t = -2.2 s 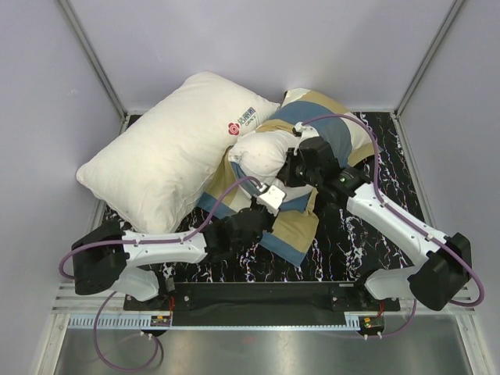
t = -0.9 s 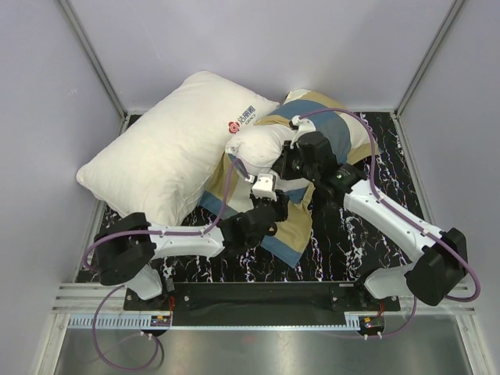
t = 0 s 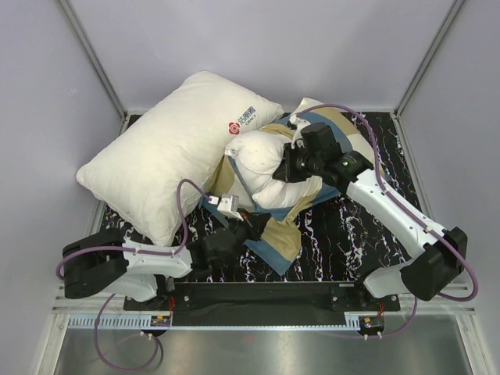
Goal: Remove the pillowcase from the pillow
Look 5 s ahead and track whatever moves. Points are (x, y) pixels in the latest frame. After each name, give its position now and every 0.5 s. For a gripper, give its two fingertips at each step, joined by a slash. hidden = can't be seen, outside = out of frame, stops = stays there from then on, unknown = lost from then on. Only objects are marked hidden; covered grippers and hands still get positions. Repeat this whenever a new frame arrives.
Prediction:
plain white pillow: (295, 158) (322, 131) (328, 147) (328, 155) (326, 161) (313, 176) (284, 184) (289, 185) (291, 190) (293, 192) (305, 193)
blue, tan and cream pillowcase: (292, 180) (309, 153) (318, 164) (323, 170) (322, 176) (309, 189) (278, 200) (281, 200) (283, 201) (286, 202) (278, 188)
robot's left gripper: (268, 215)/(268, 215) (256, 245)/(256, 245) (240, 191)/(263, 191) (259, 177)/(281, 178) (281, 180)/(281, 180) (248, 201)/(248, 201) (233, 201)/(233, 201) (231, 207)/(231, 207) (230, 211)/(230, 211) (227, 212)/(227, 212) (223, 192)/(223, 192)
robot's right gripper: (278, 174)/(278, 174) (309, 131)/(309, 131) (311, 160)/(311, 160) (315, 179)/(315, 179) (316, 186)/(316, 186) (312, 205)/(329, 200) (295, 180)/(316, 171) (230, 189)/(258, 169) (232, 216)/(259, 199) (259, 204)/(259, 204) (338, 194)/(338, 194)

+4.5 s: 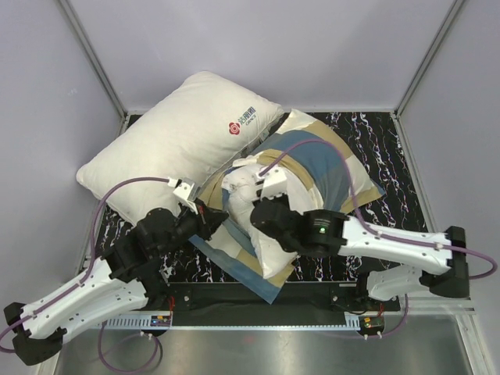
plain white pillow: (294, 192) (306, 193) (307, 190) (304, 185) (293, 178) (294, 180) (292, 180) (291, 180) (289, 180) (289, 182) (288, 191)
blue, tan and cream pillowcase: (286, 202) (277, 187) (283, 181) (293, 175) (303, 161) (303, 155) stops
robot's left gripper: (227, 212)/(227, 212) (224, 189)/(224, 189) (223, 177)/(224, 177) (194, 171)/(213, 176) (227, 202)/(240, 200) (235, 204)/(251, 200) (230, 211)/(247, 206) (229, 208)/(246, 201) (225, 205)/(239, 197) (233, 205)/(248, 197) (238, 218)/(239, 218)
robot's right gripper: (262, 203)/(262, 203) (343, 193)/(343, 193) (355, 188)/(355, 188) (303, 196)/(303, 196) (264, 209)/(264, 209) (252, 213)/(252, 213) (255, 209)/(255, 209) (248, 213)/(248, 213) (243, 215)/(243, 215) (239, 219)/(239, 219) (233, 218)/(259, 198)

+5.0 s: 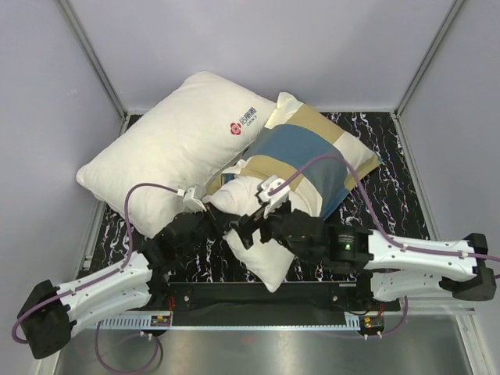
plain white pillow: (287, 191) (286, 199) (288, 204) (297, 212) (305, 223) (303, 233) (306, 234) (301, 214) (288, 197) (286, 194) (285, 192)
blue, tan and cream pillowcase: (305, 155) (308, 161) (313, 164) (329, 176) (351, 200) (358, 221) (361, 223) (350, 215) (336, 192) (336, 186) (337, 181)
robot's left gripper: (238, 217)/(239, 217) (240, 228)/(242, 228) (245, 236)/(247, 236) (247, 235)/(248, 235) (241, 234)/(243, 234) (235, 234)/(237, 234) (236, 234)/(238, 234) (234, 202)/(237, 201) (219, 181)/(222, 180) (216, 182)/(218, 181) (197, 178)/(221, 176)
robot's right gripper: (231, 223)/(256, 202) (243, 173)/(270, 161) (233, 188)/(254, 175) (269, 176)/(269, 176) (317, 167)/(317, 167) (349, 172)/(349, 172) (355, 175)/(355, 175) (350, 142)/(375, 149) (286, 197)/(312, 193) (292, 205)/(318, 205) (301, 202)/(301, 202)

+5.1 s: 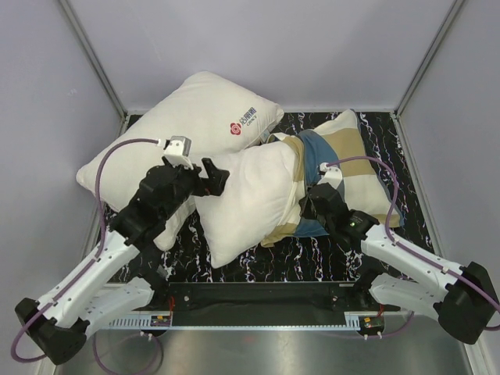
plain white pillow: (285, 192) (283, 192) (283, 192) (265, 202) (258, 205) (257, 204) (265, 193) (271, 185) (266, 190) (257, 198) (260, 206)
blue, tan and cream pillowcase: (337, 180) (337, 180) (336, 180) (319, 197) (312, 200) (310, 198) (319, 181) (327, 169) (324, 177) (318, 187) (321, 192)
robot's left gripper: (201, 168)/(227, 171) (254, 188)/(278, 206) (263, 204)/(264, 204) (239, 190)/(239, 190) (230, 197)/(230, 197) (238, 203)/(238, 203) (255, 186)/(255, 186) (254, 186)/(254, 186) (247, 187)/(247, 187) (218, 180)/(218, 180) (217, 199)/(217, 199)
robot's right gripper: (301, 202)/(301, 202) (301, 202)/(301, 202) (303, 203)/(303, 203) (325, 194)/(325, 194) (328, 198)/(328, 198) (315, 202)/(340, 205) (312, 207)/(336, 207) (284, 218)/(305, 217) (289, 217)/(289, 217) (317, 203)/(317, 203) (317, 208)/(339, 212)

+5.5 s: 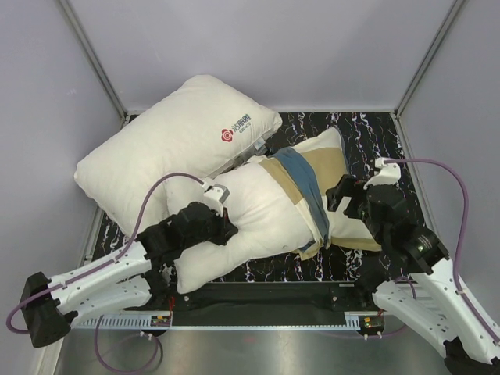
plain white pillow: (262, 214) (275, 225) (283, 231) (283, 231) (282, 229) (277, 227) (268, 225) (267, 223) (265, 222) (258, 221) (247, 217)
blue, tan and cream pillowcase: (323, 197) (327, 200) (334, 204) (334, 203) (342, 214) (344, 222) (339, 223) (339, 224) (335, 225) (324, 225) (313, 221)
robot's left gripper: (237, 229)/(237, 229) (257, 258)/(257, 258) (272, 270)/(272, 270) (272, 272)/(272, 272) (265, 269)/(265, 269) (227, 258)/(227, 258) (214, 251)/(224, 252) (230, 200)/(260, 212) (277, 210)/(299, 225) (265, 211)/(265, 211) (249, 202)/(249, 202)
robot's right gripper: (327, 191)/(356, 195) (305, 181)/(333, 179) (287, 162)/(315, 158) (291, 172)/(291, 172) (319, 165)/(319, 165) (353, 171)/(353, 171) (347, 173)/(347, 173) (341, 176)/(341, 176) (340, 177)/(341, 177) (334, 172)/(355, 178) (332, 185)/(351, 189)

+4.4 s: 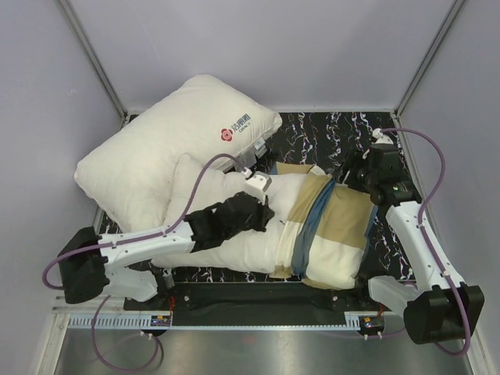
plain white pillow: (259, 221) (248, 218) (245, 214) (245, 213) (244, 212) (240, 212) (236, 213) (232, 214) (228, 208) (224, 200) (223, 200)
blue, tan and cream pillowcase: (325, 225) (314, 221) (312, 213) (314, 207) (313, 204) (310, 202) (305, 204) (301, 206) (297, 195) (292, 182) (293, 183)
robot's left gripper: (272, 212)/(272, 212) (249, 204)/(249, 204) (255, 191)/(255, 191) (255, 190)/(255, 190) (249, 191)/(249, 191) (243, 190)/(243, 190) (231, 195)/(231, 195) (226, 193)/(226, 193) (231, 175)/(231, 175) (232, 169)/(232, 169) (228, 170)/(228, 170)
robot's right gripper: (334, 174)/(351, 180) (335, 179)/(355, 184) (313, 199)/(329, 202) (294, 207)/(309, 208) (312, 206)/(312, 206) (339, 199)/(339, 199) (329, 205)/(329, 205) (311, 201)/(327, 203) (321, 191)/(344, 193) (279, 211)/(298, 212) (278, 216)/(278, 216)

